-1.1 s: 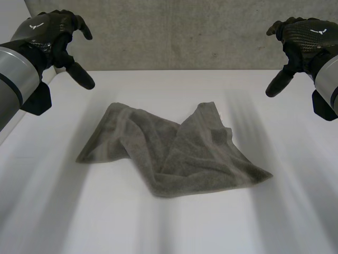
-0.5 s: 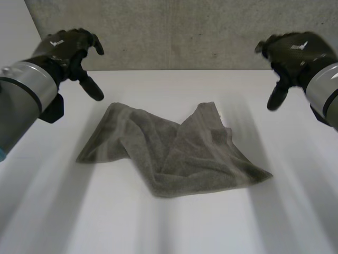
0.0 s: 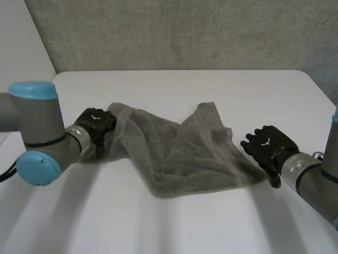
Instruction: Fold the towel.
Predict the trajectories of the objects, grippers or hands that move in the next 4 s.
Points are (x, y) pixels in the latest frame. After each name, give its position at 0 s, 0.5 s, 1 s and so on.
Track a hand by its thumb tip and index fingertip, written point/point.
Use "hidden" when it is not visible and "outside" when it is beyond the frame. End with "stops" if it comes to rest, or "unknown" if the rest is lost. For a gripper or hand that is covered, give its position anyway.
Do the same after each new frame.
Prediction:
grey towel: (174, 150) (176, 151) (178, 133) (173, 86) (167, 57) (167, 110) (165, 126) stops
left robot hand: (100, 157)/(114, 125) (108, 147)/(115, 136) (88, 108)/(94, 97) (68, 91)/(75, 79) outside (90, 108)/(96, 96) (90, 152)/(99, 139) (83, 164)/(94, 147) (76, 184)/(87, 163)
right robot hand: (276, 186)/(243, 146) (259, 180)/(246, 164) (280, 118)/(269, 108) (300, 90)/(286, 80) outside (252, 104)/(243, 92) (257, 137)/(249, 124) (261, 141)/(253, 130) (260, 145)/(252, 133)

